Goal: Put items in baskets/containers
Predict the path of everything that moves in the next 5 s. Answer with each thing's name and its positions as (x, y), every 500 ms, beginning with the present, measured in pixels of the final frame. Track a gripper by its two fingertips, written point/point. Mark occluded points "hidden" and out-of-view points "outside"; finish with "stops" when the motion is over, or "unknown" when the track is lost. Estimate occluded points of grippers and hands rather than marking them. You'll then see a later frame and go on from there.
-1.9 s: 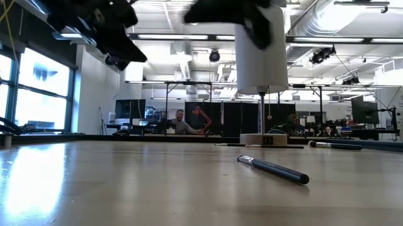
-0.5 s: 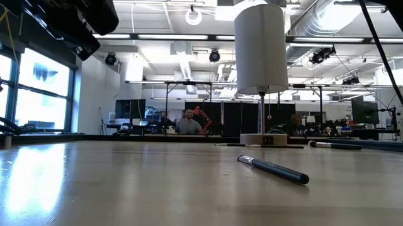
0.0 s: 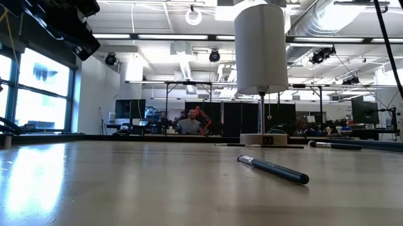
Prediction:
robot's left gripper: (98, 45)/(98, 45) (99, 43)/(99, 43) (109, 61)/(109, 61) (148, 81)/(148, 81) (198, 93)/(200, 89) (211, 115)/(217, 116) (212, 121)/(218, 120) (220, 115)/(226, 110) (201, 106)/(209, 98) (151, 65)/(155, 52) (138, 37)/(138, 36)
robot's right gripper: outside (227, 72)/(228, 73) (277, 84)/(277, 84) (278, 90)/(278, 90) (278, 90)/(278, 90) (277, 90)/(277, 90) (277, 90)/(278, 90) (277, 90)/(277, 90) (280, 93)/(280, 93) (261, 79)/(261, 79) (210, 86)/(210, 86)

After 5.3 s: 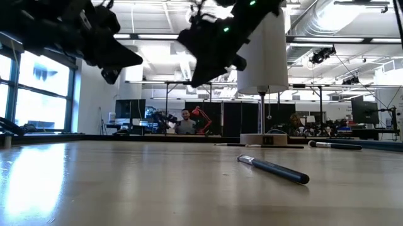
slim black makeup brush: (239, 145) (239, 145) (239, 145) (237, 146) (235, 146) (233, 147) (229, 149) (227, 150) stops
small pale-bristled makeup brush: (275, 147) (275, 147) (275, 147) (280, 148) (288, 149) (297, 150) stops
robot's left gripper: (142, 61)/(142, 61) (141, 66)/(141, 66) (137, 71)/(137, 71) (137, 72)/(137, 72) (138, 71)/(138, 71) (138, 71)/(138, 71) (136, 73)/(136, 73) stops
robot's right gripper: (194, 85)/(194, 86) (198, 117)/(204, 118) (208, 137)/(215, 137) (222, 155)/(230, 155) (220, 157)/(224, 157) (216, 150)/(220, 150) (202, 142)/(209, 142) (193, 141)/(195, 142) (191, 150)/(192, 149) (190, 152)/(192, 151) (179, 147)/(181, 148)

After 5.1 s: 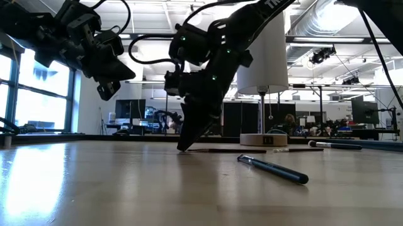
slim black makeup brush: (227, 151) (227, 151) (228, 151) (230, 151) (223, 150) (206, 124) (184, 80) (157, 53) (108, 93) (95, 137) (109, 155)
robot's right gripper: (180, 148)/(182, 149) (192, 152)/(193, 151) (193, 152)/(194, 151) (200, 153)/(201, 152) (195, 152)/(196, 152) (182, 127)/(182, 127) (191, 87)/(191, 87) outside outside outside (139, 48)/(139, 48)

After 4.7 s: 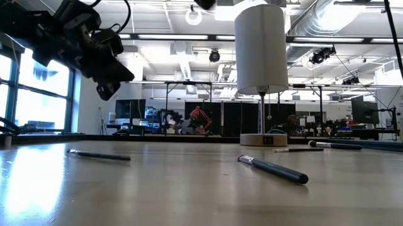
slim black makeup brush: (99, 155) (115, 155) (132, 154) (147, 154) (161, 152) (173, 151) (184, 151) (195, 150) (207, 150) (218, 149) (230, 149)
thick black angled makeup brush: (273, 169) (273, 169) (273, 169) (273, 169) (273, 169) (296, 168) (283, 174) (128, 71) (79, 15) (81, 14) hidden
robot's left gripper: (134, 77)/(134, 77) (133, 80)/(133, 80) (133, 87)/(133, 87) (132, 89)/(132, 89) (128, 94)/(128, 94) stops
robot's right gripper: outside (180, 91)/(180, 91) (251, 127)/(254, 127) (238, 133)/(251, 135) (237, 162)/(252, 162) (237, 173)/(238, 173) (205, 163)/(205, 163) (90, 9)/(90, 9) outside outside outside

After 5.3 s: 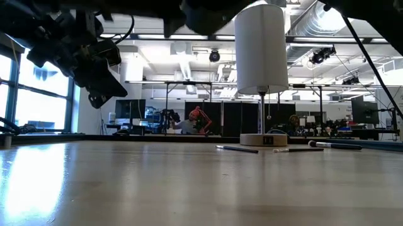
slim black makeup brush: (237, 149) (247, 149) (257, 149) (258, 149) (258, 149) (258, 149) (258, 149) (258, 149) (258, 149) (256, 146) (254, 143)
small pale-bristled makeup brush: (298, 150) (298, 150) (298, 150) (298, 150) (298, 150) (298, 150) (298, 150) (298, 150) (298, 150) (302, 150) (308, 150)
robot's left gripper: (126, 94)/(126, 94) (126, 94)/(126, 94) (125, 93)/(125, 93) (132, 89)/(132, 89) (180, 77)/(180, 77) (230, 83)/(233, 81) (207, 92)/(215, 90) (176, 94)/(181, 90) (140, 97)/(144, 93) stops
robot's right gripper: outside outside (95, 10)/(107, 22) (239, 88)/(239, 88) (335, 125)/(335, 125) (337, 127)/(337, 127) (294, 90)/(294, 91) (256, 99)/(256, 99) (235, 125)/(239, 125) (236, 140)/(243, 140) (243, 148)/(246, 148)

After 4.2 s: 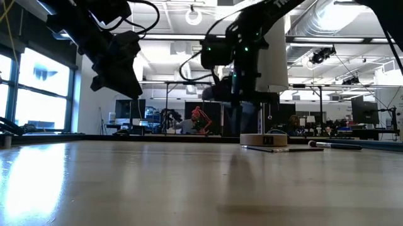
slim black makeup brush: (258, 149) (255, 145) (253, 141) (247, 126) (226, 64) (205, 2) (206, 3) (206, 3) (203, 11) (164, 26) (91, 25)
small pale-bristled makeup brush: (298, 150) (304, 150) (310, 150) (315, 150) stops
robot's left gripper: (137, 98)/(141, 94) (138, 97)/(141, 93) (140, 95)/(144, 91) (150, 87)/(152, 82) (183, 19)/(184, 12) outside outside outside outside (178, 7)/(178, 6) (108, 7)/(108, 6)
robot's right gripper: (237, 131)/(244, 131) (239, 145)/(244, 145) (246, 149)/(246, 149) (238, 125)/(238, 125) (207, 11)/(207, 11) outside outside outside outside (215, 7)/(221, 15) outside/(228, 5)

